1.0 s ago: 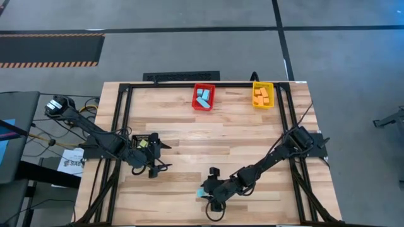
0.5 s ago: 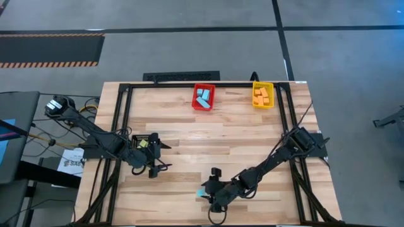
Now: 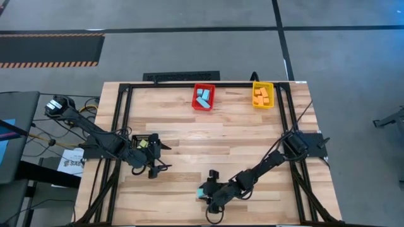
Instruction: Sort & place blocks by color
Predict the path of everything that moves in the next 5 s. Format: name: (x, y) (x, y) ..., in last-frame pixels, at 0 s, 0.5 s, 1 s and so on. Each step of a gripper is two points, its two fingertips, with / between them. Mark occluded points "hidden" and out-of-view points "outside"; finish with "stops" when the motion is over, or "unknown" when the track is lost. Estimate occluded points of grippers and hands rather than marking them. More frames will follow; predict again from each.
light blue block: (201, 192) (201, 192) (205, 175) (205, 107) (201, 103) stops
robot's left gripper: (172, 150)/(172, 165) (172, 150)/(172, 165) (180, 144)/(180, 160) (181, 122)/(184, 137) (180, 108)/(183, 122) (179, 104)/(182, 118) (174, 102)/(178, 116) (164, 103)/(168, 113) (158, 107)/(159, 110) (156, 111)/(156, 111) (155, 113)/(155, 113)
robot's right gripper: (200, 199)/(200, 188) (200, 198)/(200, 191) (203, 180)/(202, 175) (204, 110)/(206, 106) (203, 101)/(204, 97) (203, 102)/(208, 92) (221, 109)/(225, 97) (232, 116)/(235, 105) (239, 124)/(241, 114) (244, 127)/(246, 117) (250, 126)/(250, 125)

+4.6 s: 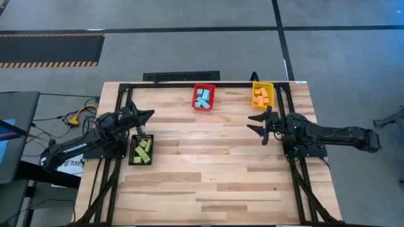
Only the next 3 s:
robot's right gripper: (246, 125)/(247, 117) (251, 128)/(251, 127) stops

